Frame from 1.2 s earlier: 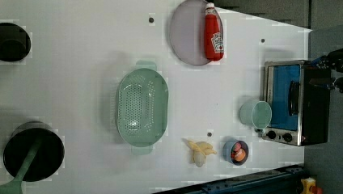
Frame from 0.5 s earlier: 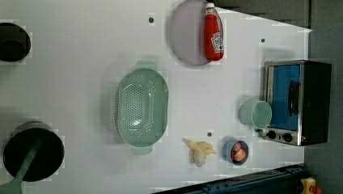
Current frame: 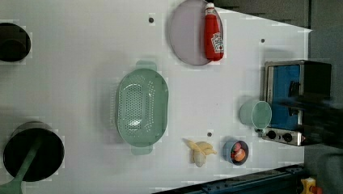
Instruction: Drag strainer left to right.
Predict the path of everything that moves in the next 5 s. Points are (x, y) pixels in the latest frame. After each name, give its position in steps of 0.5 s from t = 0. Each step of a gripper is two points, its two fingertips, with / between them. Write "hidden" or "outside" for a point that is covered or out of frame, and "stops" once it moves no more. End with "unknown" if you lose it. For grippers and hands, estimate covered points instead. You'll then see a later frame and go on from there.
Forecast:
green oval strainer: (141, 107) (141, 107) (142, 107) (144, 108) (146, 108) (153, 108) (166, 106) (189, 101) (211, 98) (224, 100) (229, 101)
black robot gripper: (275, 102)/(296, 128) (174, 111)/(192, 136) (149, 108)/(159, 136) (151, 103)/(158, 130) (153, 98)/(157, 124) (160, 96)/(162, 121) (174, 95)/(176, 120) (195, 90)/(196, 113) (217, 88)/(218, 110) (228, 90)/(230, 112) (232, 93)/(237, 113)

